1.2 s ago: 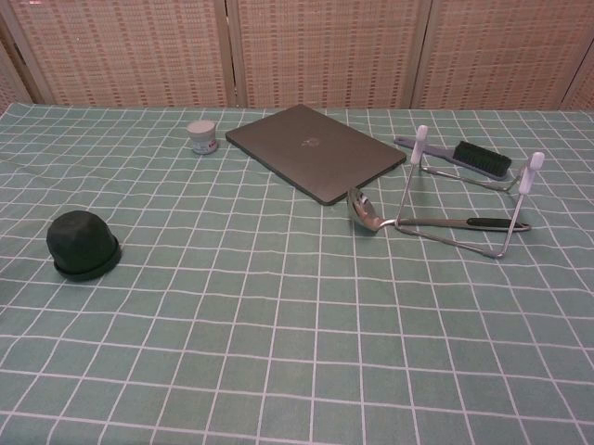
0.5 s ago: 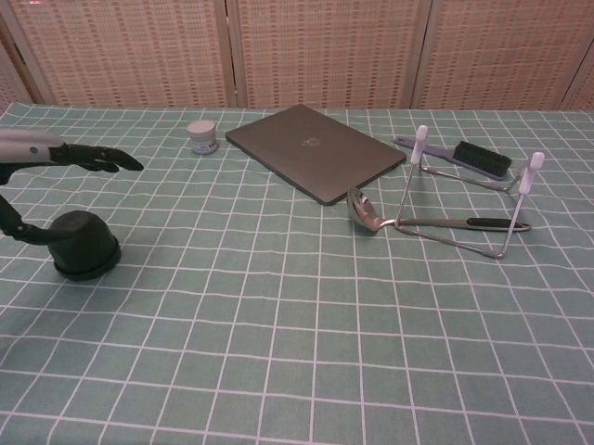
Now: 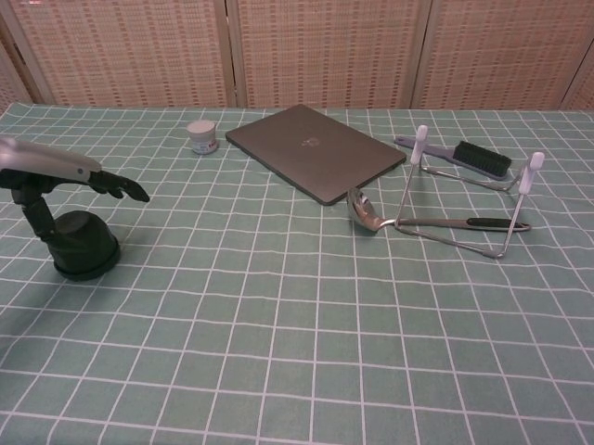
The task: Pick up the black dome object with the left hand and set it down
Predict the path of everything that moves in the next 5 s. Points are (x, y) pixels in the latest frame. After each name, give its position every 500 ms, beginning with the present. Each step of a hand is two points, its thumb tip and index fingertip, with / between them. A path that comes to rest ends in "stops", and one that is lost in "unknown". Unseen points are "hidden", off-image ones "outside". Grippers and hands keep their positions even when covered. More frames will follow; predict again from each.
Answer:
black dome cup: (82, 242) (80, 242) (67, 244) (55, 239) (59, 221) (86, 115) (97, 151) (48, 230) (16, 245) (43, 251) (51, 248)
black round base tray: (88, 257) (87, 257) (74, 259) (63, 254) (69, 235) (118, 121) (130, 157) (60, 247) (23, 262) (53, 265) (58, 262)
left robot hand: (77, 254)/(148, 200) (71, 274)/(134, 232) (63, 273)/(107, 247) (60, 268)/(97, 239) (67, 248)/(101, 216) (103, 108)/(123, 93) (110, 138)/(138, 128) (51, 258)/(93, 228) (17, 275)/(60, 245) (41, 278)/(100, 236) (41, 262)/(105, 210)

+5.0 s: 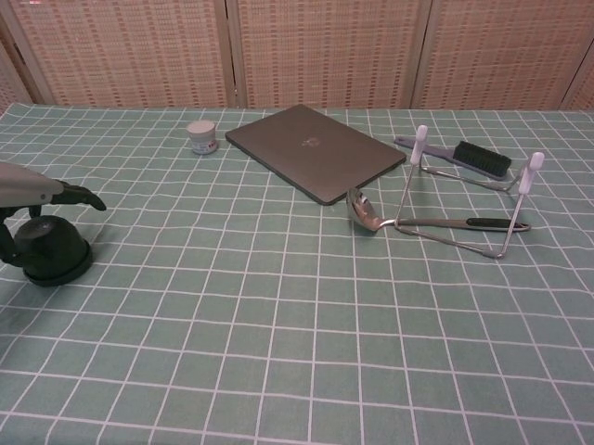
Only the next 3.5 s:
black dome cup: (51, 248) (52, 240) (59, 234) (66, 237) (71, 237) (71, 227) (64, 200) (36, 214)
black round base tray: (58, 262) (61, 254) (69, 248) (76, 250) (77, 252) (79, 250) stops
left robot hand: (41, 262)/(105, 210) (36, 257)/(82, 221) (44, 251)/(86, 217) (50, 253)/(93, 218) (52, 251)/(99, 211) (52, 240)/(94, 204) (45, 214)/(85, 176) (19, 226)/(56, 190)

